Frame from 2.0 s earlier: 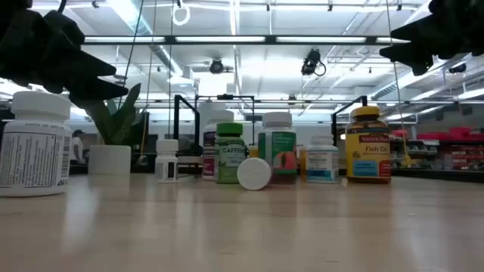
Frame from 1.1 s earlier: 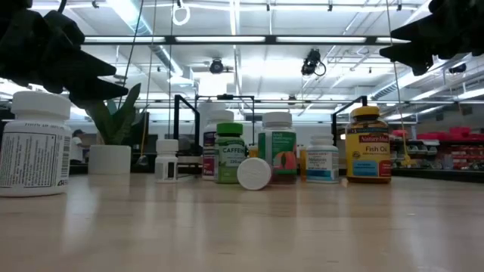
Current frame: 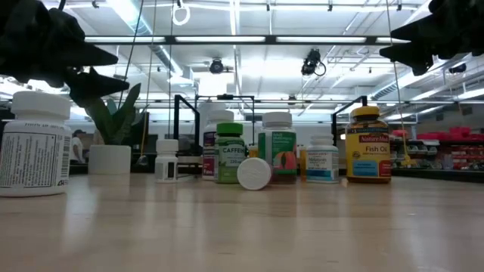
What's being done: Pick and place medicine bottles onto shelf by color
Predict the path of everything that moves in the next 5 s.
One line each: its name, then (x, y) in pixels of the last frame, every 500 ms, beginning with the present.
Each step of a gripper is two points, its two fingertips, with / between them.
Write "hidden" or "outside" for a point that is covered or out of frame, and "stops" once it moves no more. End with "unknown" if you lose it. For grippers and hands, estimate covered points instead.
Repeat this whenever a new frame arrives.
robot's left gripper: (129, 87)/(117, 63) (135, 79)/(128, 66) (136, 80)/(130, 65) (135, 85)/(133, 70) (146, 85)/(144, 75) (146, 86)/(139, 73) (154, 84)/(145, 71) (176, 91)/(175, 83) (211, 94)/(211, 88) (217, 112)/(217, 103) (216, 124)/(216, 115)

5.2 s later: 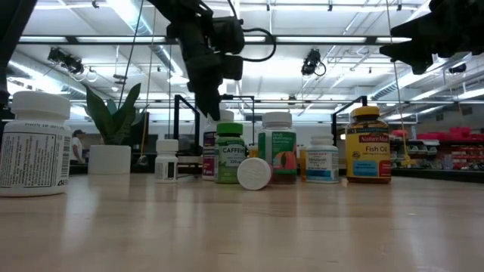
white bottle with purple label: (220, 146) (220, 146) (223, 133) (226, 121) (228, 110) (228, 107) (229, 109) (220, 123) (219, 130) (216, 132) (216, 133)
robot's left gripper: (218, 129)/(218, 121) (223, 134)/(223, 128) (223, 126)/(222, 121) (228, 105)/(228, 98) (225, 100)/(228, 97) (226, 95)/(231, 94) (230, 98)/(235, 97) (218, 111)/(225, 108) (218, 119)/(225, 116) (215, 120)/(222, 118) (217, 113)/(225, 111)

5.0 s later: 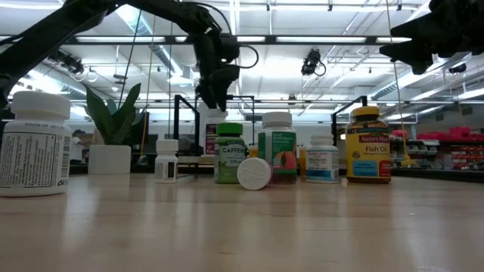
green-labelled multivitamin bottle with white cap: (277, 148) (277, 148) (277, 148) (277, 148) (277, 148) (277, 148) (277, 148) (277, 147) (278, 100) (238, 102) (211, 125)
robot's left gripper: (217, 113)/(225, 111) (234, 82)/(240, 76) (255, 78)/(253, 68) (254, 103)/(256, 93) (262, 119)/(273, 108) (278, 121)/(294, 108) (274, 133)/(289, 124) (275, 130)/(285, 124) (277, 86)/(283, 76) (243, 90)/(243, 81) (219, 115)/(219, 110)

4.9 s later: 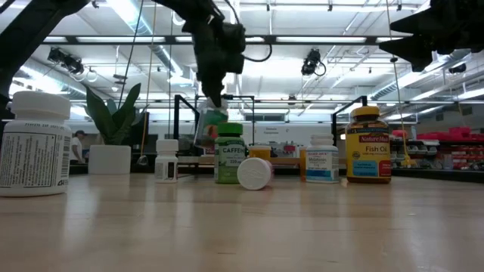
robot's left gripper: (219, 112)/(219, 106) (218, 116)/(217, 111) (219, 115)/(215, 114) (217, 114)/(213, 115) (225, 96)/(222, 96) (230, 59)/(229, 54) (200, 33)/(199, 28) (170, 34)/(168, 27) (150, 45)/(147, 38) (137, 52)/(132, 46) (136, 55)/(131, 49)

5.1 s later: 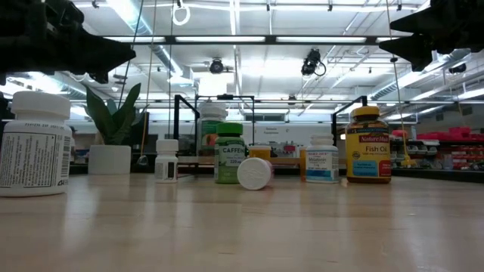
yellow fish oil bottle: (368, 146) (368, 146) (368, 146) (368, 146) (368, 146) (368, 146) (368, 146) (368, 146) (367, 143) (361, 133) (338, 102)
white and blue melatonin bottle: (322, 159) (322, 159) (322, 159) (322, 159) (322, 159) (322, 159) (322, 159) (322, 159) (322, 159) (320, 159) (312, 159)
robot's right gripper: (388, 28)/(378, 47) (388, 20)/(377, 41) outside/(379, 20) outside/(367, 21) (359, 25)/(363, 42) (380, 76)/(385, 83) (380, 105)/(384, 110) (360, 115)/(365, 120) (359, 120)/(363, 124) (353, 106)/(358, 112) (332, 69)/(337, 78)

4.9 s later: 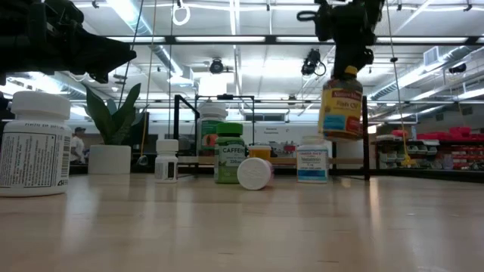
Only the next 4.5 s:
yellow fish oil bottle: (342, 104) (321, 91) (317, 99) (312, 107) (314, 116) (314, 120) (312, 123) (314, 133) stops
robot's right gripper: (335, 76)/(341, 85) (316, 66)/(322, 73) (301, 68)/(305, 73) (305, 80)/(309, 83) (306, 99)/(310, 102) (309, 101)/(314, 104) (302, 101)/(308, 105) (310, 115)/(316, 117) (310, 115)/(317, 117) (303, 94)/(312, 97)

